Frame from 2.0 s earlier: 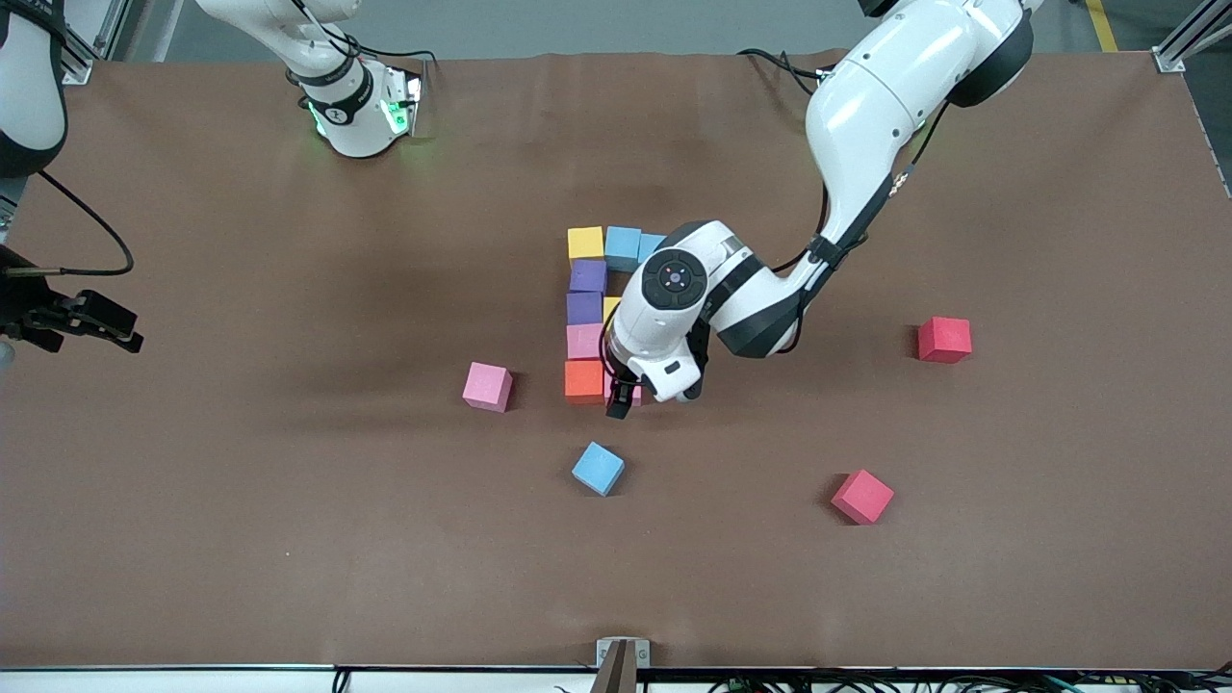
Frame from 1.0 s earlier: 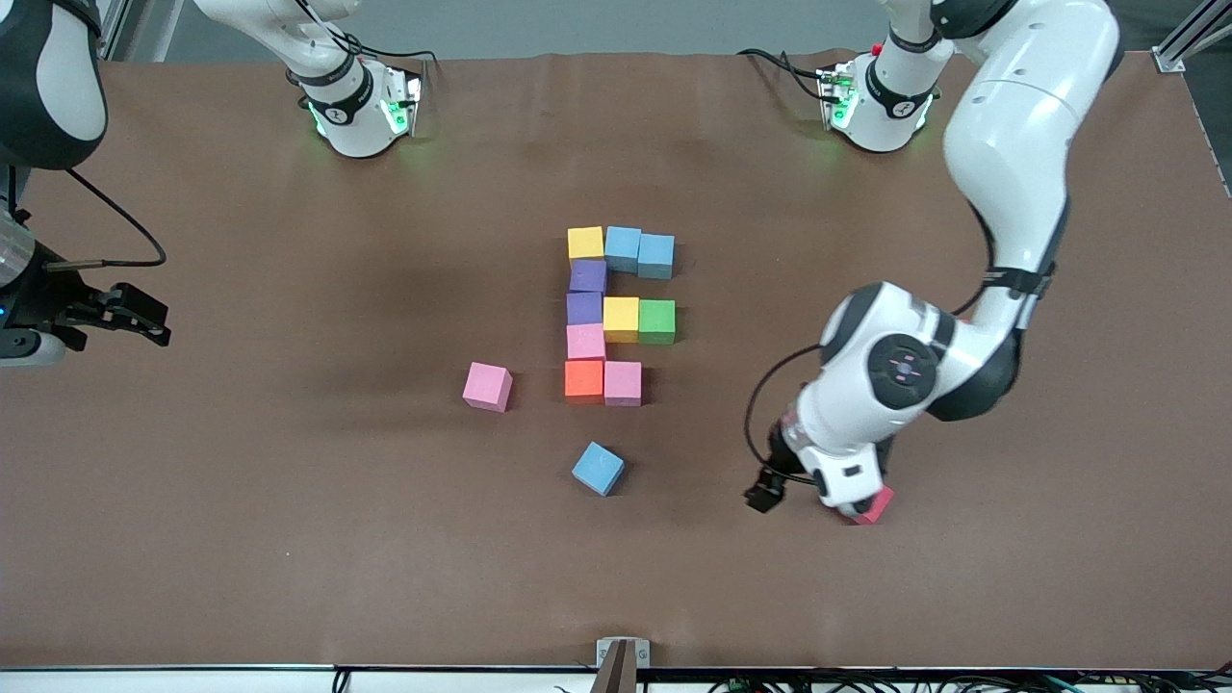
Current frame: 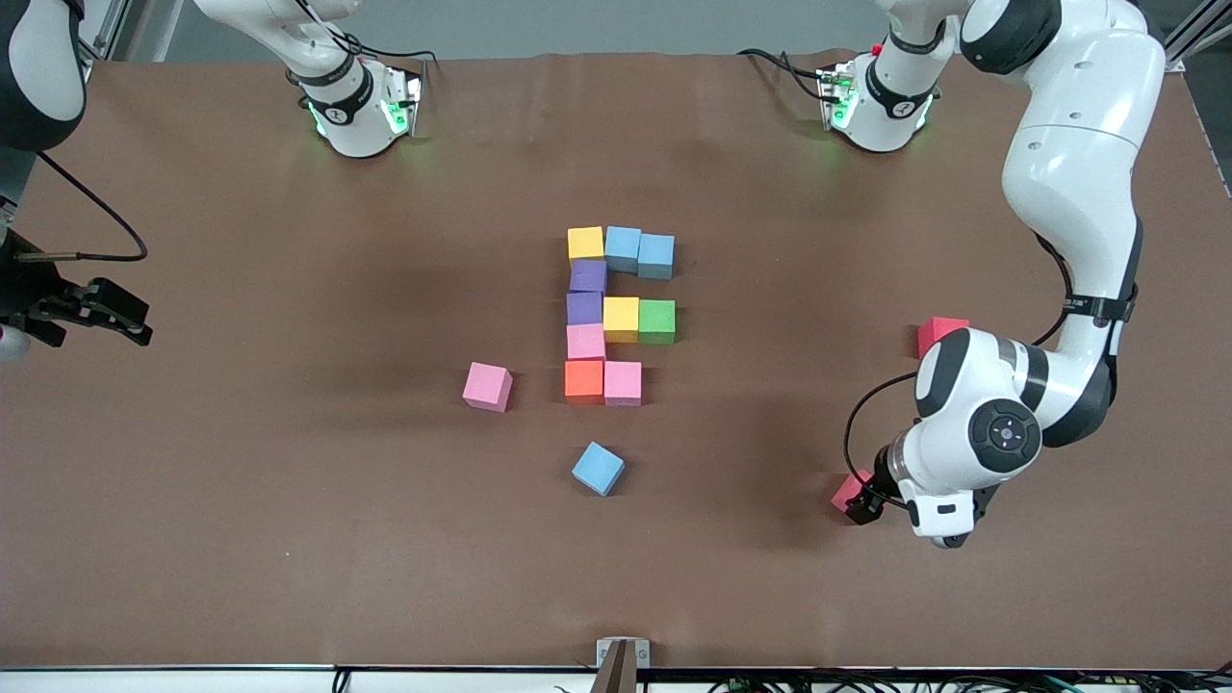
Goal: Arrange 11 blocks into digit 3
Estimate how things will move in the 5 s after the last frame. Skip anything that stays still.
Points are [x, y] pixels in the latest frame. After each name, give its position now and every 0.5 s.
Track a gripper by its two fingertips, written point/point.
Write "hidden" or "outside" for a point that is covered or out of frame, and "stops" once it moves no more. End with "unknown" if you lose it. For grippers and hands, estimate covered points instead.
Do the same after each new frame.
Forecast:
red cube: [862, 497] [862, 497] [862, 497] [862, 493] [823, 474] [751, 444] [709, 428] [681, 411] [671, 401] [664, 396] [664, 392]
robot's left gripper: [854, 506]/[884, 461] [859, 510]/[889, 467] [854, 521]/[882, 479] [857, 516]/[882, 482] [845, 503]/[864, 476] [754, 466]/[767, 434] [714, 446]/[714, 412] [685, 427]/[682, 394] [676, 418]/[673, 386] stops

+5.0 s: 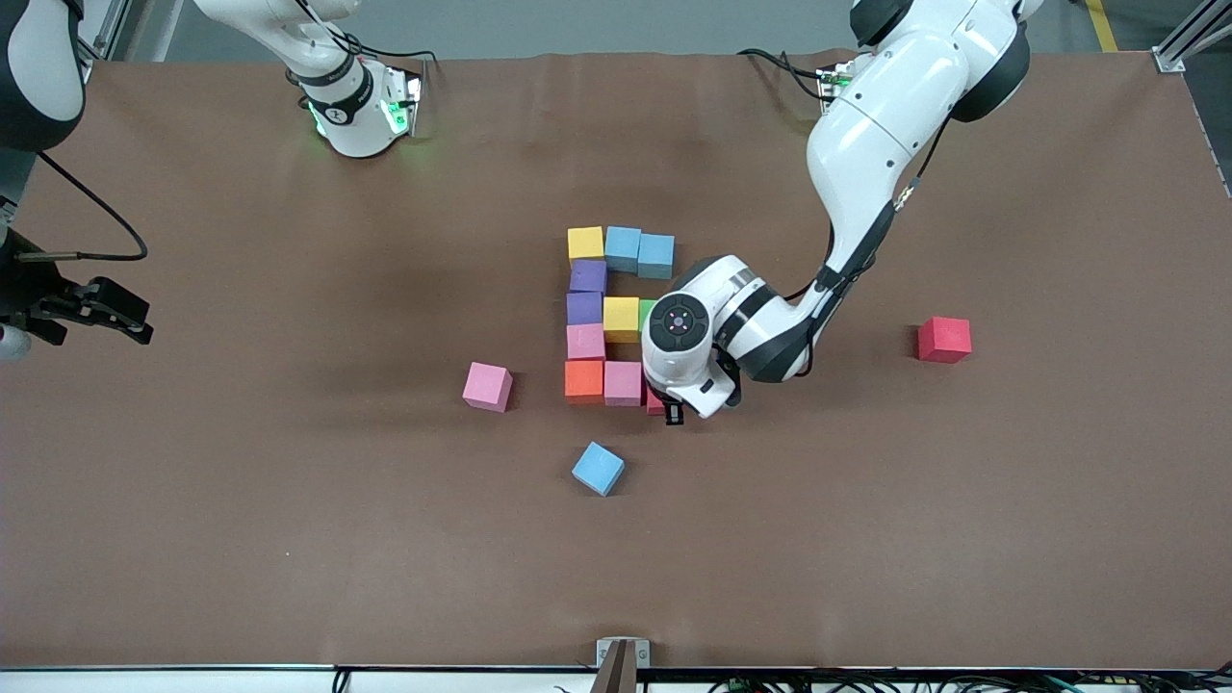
robot's left gripper: [671, 411]/[670, 380] [664, 405]/[663, 374] [664, 405]/[663, 373] [665, 404]/[664, 372] [666, 410]/[664, 361] [671, 397]/[670, 346] [715, 397]/[732, 341] [840, 403]/[886, 355] [1004, 343]/[1073, 313] [1048, 247]/[1133, 234] [1008, 204]/[1089, 197]

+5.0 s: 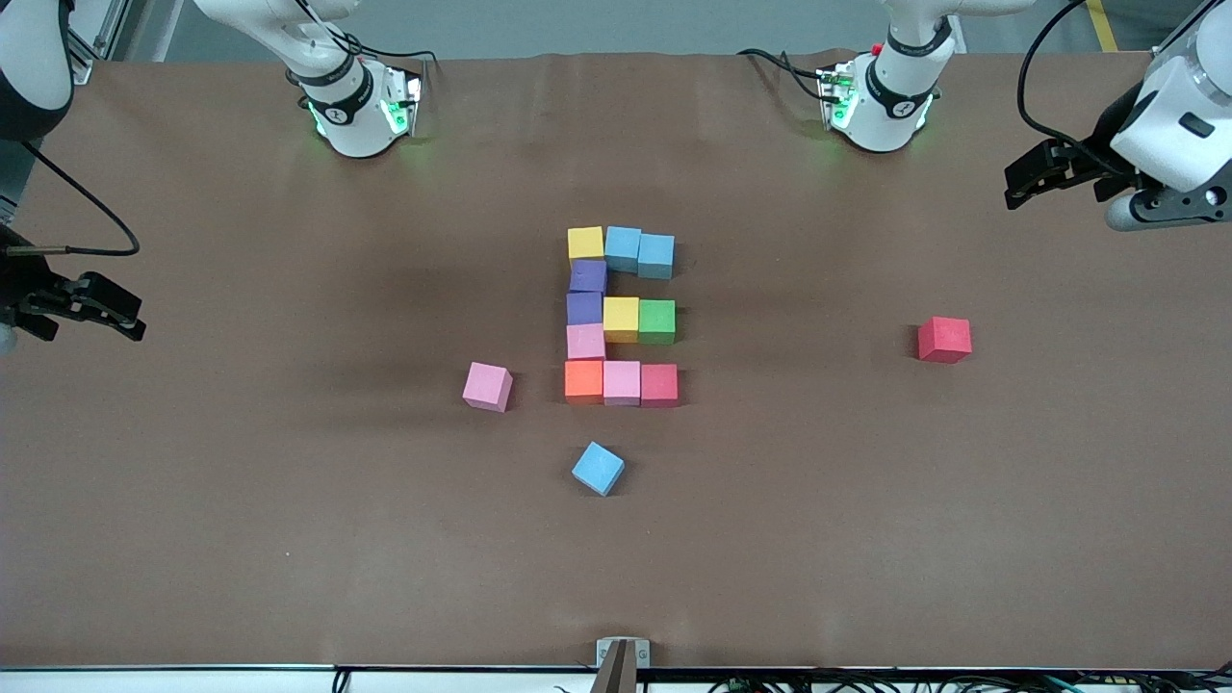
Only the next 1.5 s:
robot's left gripper: [1009, 204]/[1090, 196] [988, 220]/[1068, 216] [992, 228]/[1073, 223] [1000, 248]/[1079, 242]

